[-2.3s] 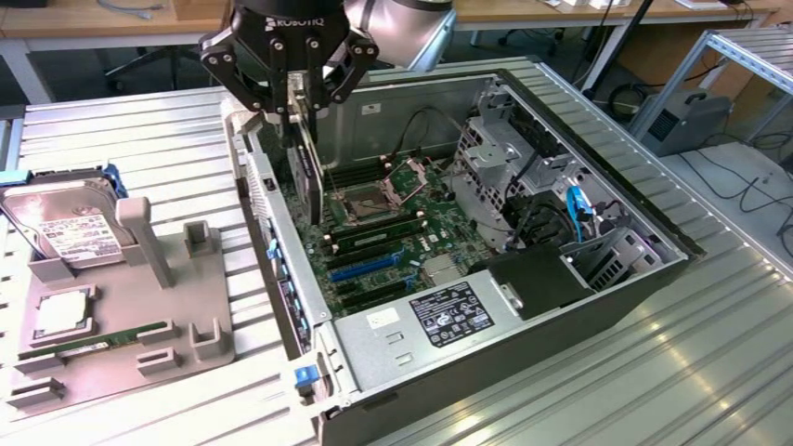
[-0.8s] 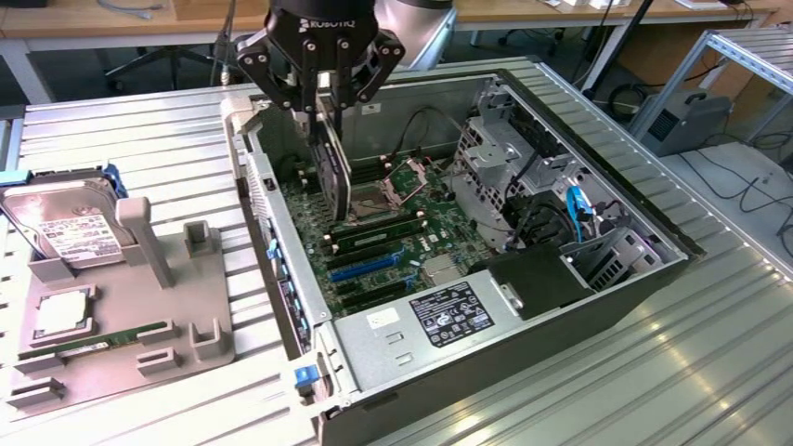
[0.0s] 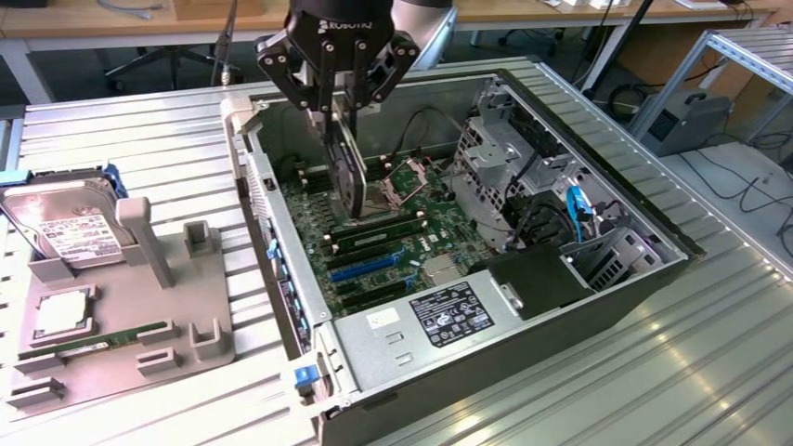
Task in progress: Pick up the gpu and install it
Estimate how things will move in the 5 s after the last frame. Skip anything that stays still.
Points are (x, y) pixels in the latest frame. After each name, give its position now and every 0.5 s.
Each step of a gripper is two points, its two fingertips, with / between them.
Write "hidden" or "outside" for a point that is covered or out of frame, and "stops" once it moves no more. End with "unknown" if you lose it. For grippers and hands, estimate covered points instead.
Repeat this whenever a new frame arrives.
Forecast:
graphics card: (343, 156) (352, 155) (361, 154) (370, 153) (379, 152) (387, 152) (394, 152) (403, 155) (411, 157) (417, 158) (423, 160)
gripper: (345, 136)/(327, 138) (352, 135)/(335, 138) (359, 135)/(342, 137) (367, 135)/(350, 137) (379, 134)/(363, 136) (386, 133)/(370, 135) (395, 133)/(379, 135) (403, 135)/(388, 138) (413, 138)/(398, 141) (423, 142)/(409, 144) (430, 144)/(416, 146)

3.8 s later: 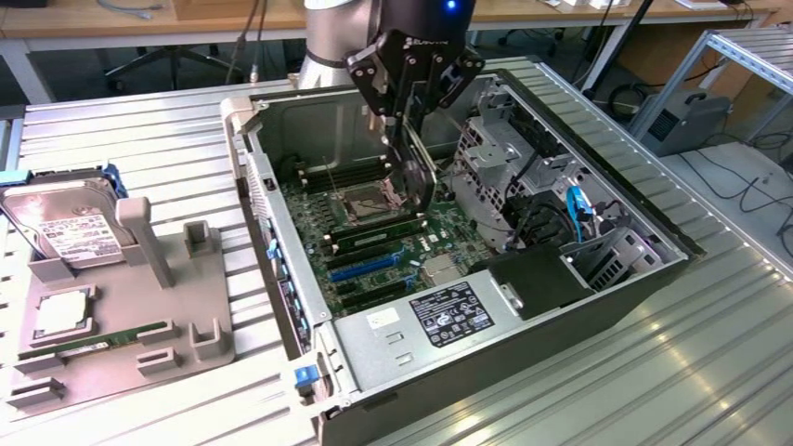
graphics card: (409, 156) (415, 158) (421, 159) (427, 161) (433, 162) stops
gripper: (409, 137)/(394, 140) (419, 141)/(405, 143) (427, 143)/(413, 146) (433, 146)/(419, 148) (438, 146)/(424, 148) stops

